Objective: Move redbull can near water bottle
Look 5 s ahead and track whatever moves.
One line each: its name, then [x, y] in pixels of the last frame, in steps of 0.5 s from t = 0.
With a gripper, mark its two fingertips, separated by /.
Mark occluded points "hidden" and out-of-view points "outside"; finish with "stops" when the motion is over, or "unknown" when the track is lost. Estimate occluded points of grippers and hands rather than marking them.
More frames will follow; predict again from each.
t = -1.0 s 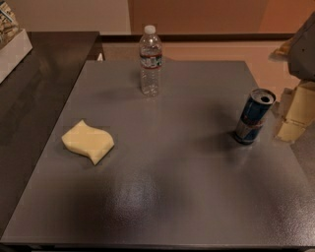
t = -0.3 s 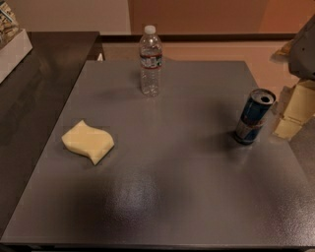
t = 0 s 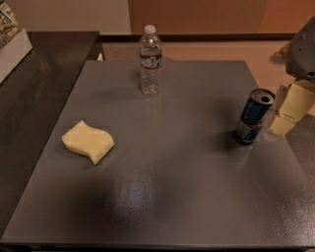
blue and silver Red Bull can: [253, 117] [253, 117] [253, 117] [253, 117] [253, 117] [247, 113] [235, 105] [220, 97] [205, 90] [194, 81] [185, 76]
robot gripper: [269, 136]/[271, 60] [261, 134]/[267, 65] [258, 136]/[266, 70] [257, 134]/[265, 78] [251, 124]/[255, 96] [247, 117]/[251, 93] [235, 108]/[240, 87] [220, 98]/[224, 79] [205, 89]/[209, 73] [194, 81]/[198, 65] [185, 76]/[189, 61]

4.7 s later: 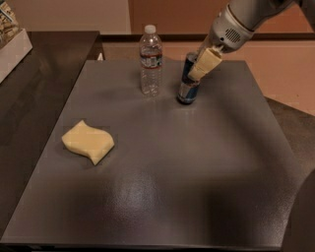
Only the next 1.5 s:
blue and silver Red Bull can: [190, 78] [183, 75] [178, 75] [176, 76]
robot gripper: [190, 78]/[194, 63] [182, 74]/[186, 60] [177, 74]/[181, 60] [175, 76]/[178, 62]

